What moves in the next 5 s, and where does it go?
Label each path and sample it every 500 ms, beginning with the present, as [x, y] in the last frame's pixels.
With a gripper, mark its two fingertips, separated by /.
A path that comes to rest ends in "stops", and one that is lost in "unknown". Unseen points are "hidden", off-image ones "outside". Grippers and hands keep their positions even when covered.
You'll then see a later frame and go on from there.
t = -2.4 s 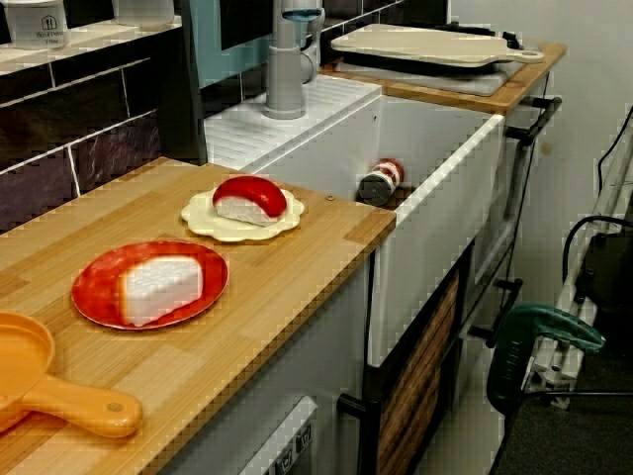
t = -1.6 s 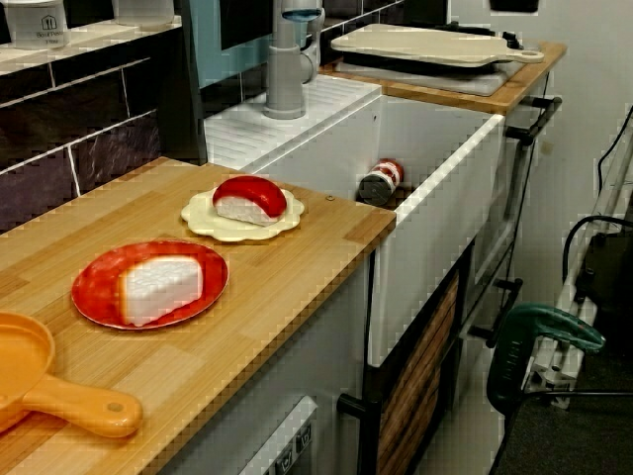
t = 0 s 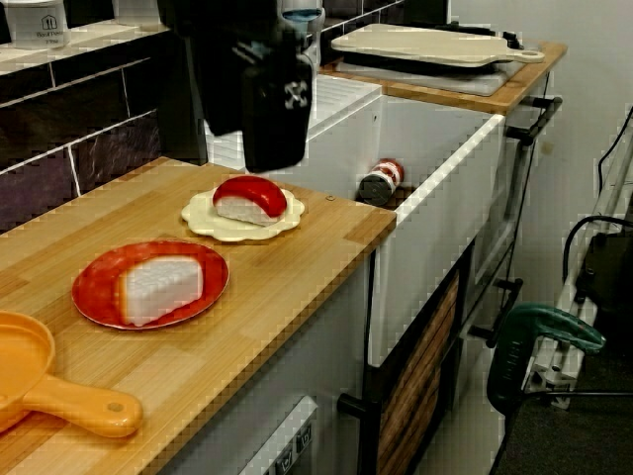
black robot gripper: [275, 166]/[231, 131] [249, 179]/[195, 150] [224, 192]/[158, 170] [215, 198]/[151, 173] [207, 204]/[144, 175] [203, 206]/[141, 176] [203, 206]/[141, 176] [186, 221]/[125, 191] [170, 236]/[109, 206] [167, 252]/[108, 221] [173, 267]/[118, 236]

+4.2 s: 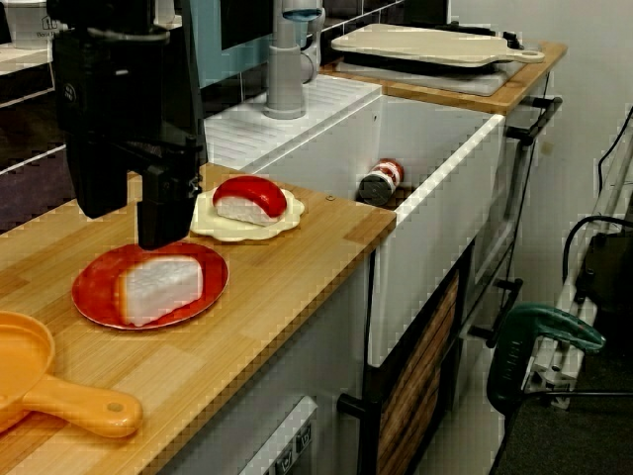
orange-topped white sushi: [159, 289] [159, 289] [159, 289] [159, 289] [157, 288] [151, 280] [137, 247] [127, 221] [134, 226] [140, 231] [149, 235]
black robot gripper: [163, 242]/[103, 212] [169, 258]/[112, 227] [176, 273]/[121, 241] [182, 288]/[131, 256] [177, 288]/[133, 260] [167, 278]/[130, 255] [152, 244]/[115, 221] [141, 219]/[105, 196] [143, 228]/[115, 204] [145, 238]/[125, 213] [150, 245]/[134, 219]

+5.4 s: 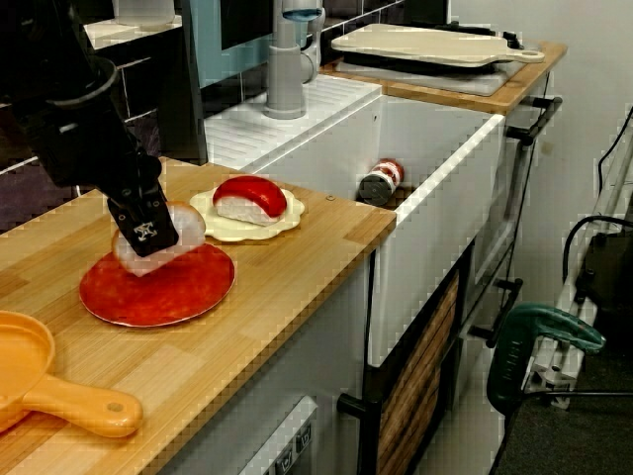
orange-topped white sushi: [158, 237] [172, 254] [174, 259] [173, 261] stops
black robot gripper: [157, 247]/[141, 222] [173, 259]/[157, 233] [170, 264]/[152, 231] [160, 263]/[142, 224] [144, 248]/[132, 210] [146, 242]/[138, 204] [159, 240]/[154, 202] [179, 209]/[184, 176] [198, 178]/[214, 150] [214, 168]/[237, 143] [228, 173]/[257, 149]

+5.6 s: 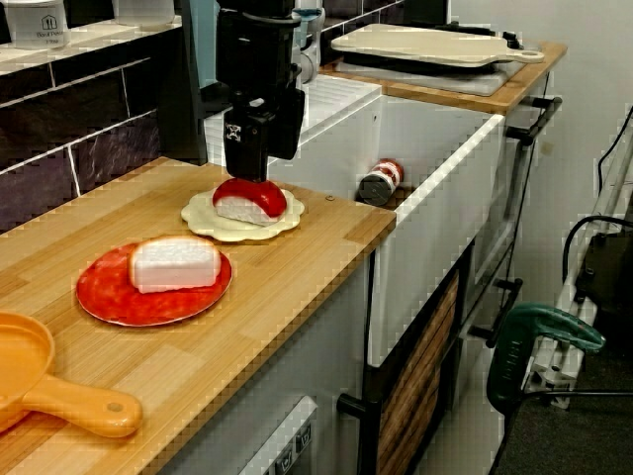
red-topped sushi: [249, 200] [249, 200] [246, 201] [244, 202] [241, 203] [240, 204] [238, 204] [235, 203] [222, 196] [209, 189] [185, 189]
cream scalloped plate: [242, 213] [242, 213] [242, 213] [242, 213] [242, 213] [242, 213] [242, 213] [241, 213] [237, 216] [232, 219] [231, 220]
black robot gripper: [245, 178]/[280, 155] [244, 180]/[276, 157] [238, 187]/[269, 162] [231, 194]/[262, 168] [225, 201]/[254, 174] [224, 208]/[252, 182] [224, 216]/[251, 190] [221, 220]/[246, 195] [210, 214]/[231, 188] [198, 207]/[217, 181] [174, 208]/[192, 180]

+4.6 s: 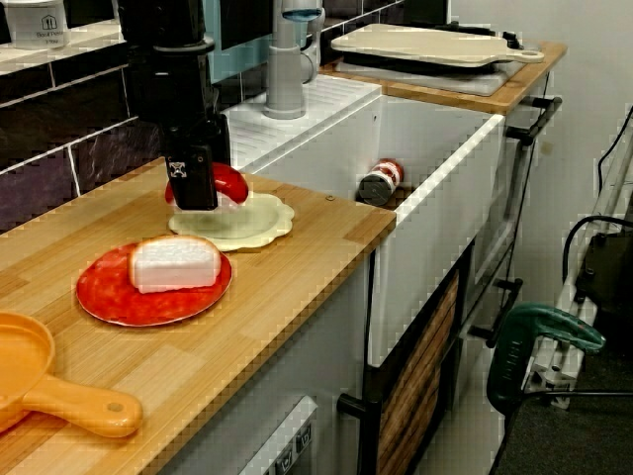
red-topped sushi: [207, 188] [180, 190] [152, 191] [141, 206] [139, 228] [138, 251] [136, 271] [131, 288] stops
black robot gripper: [196, 206]/[214, 179] [169, 209]/[186, 181] [142, 212]/[159, 182] [130, 227]/[148, 196] [127, 250]/[147, 218] [124, 273]/[146, 239] [116, 288]/[139, 252] [98, 291]/[124, 250] [99, 274]/[124, 234] [104, 252]/[128, 215] [109, 230]/[133, 196]

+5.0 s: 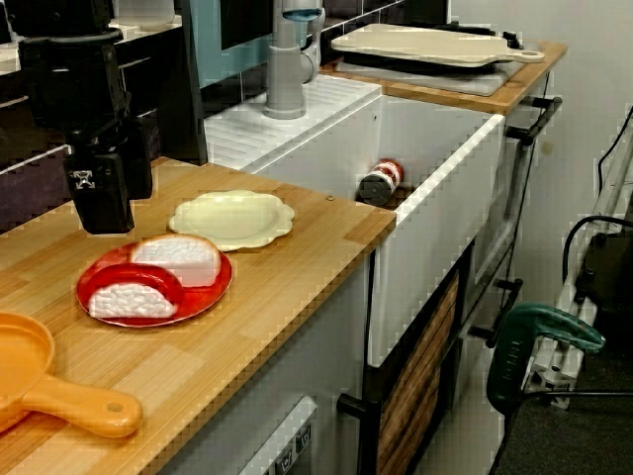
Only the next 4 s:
black robot gripper: [109, 230]/[133, 196] [138, 212]/[164, 183] [168, 194]/[196, 170] [198, 177]/[227, 157] [209, 183]/[238, 164] [215, 194]/[243, 176] [222, 206]/[248, 188] [228, 213]/[250, 199] [232, 215]/[250, 205]

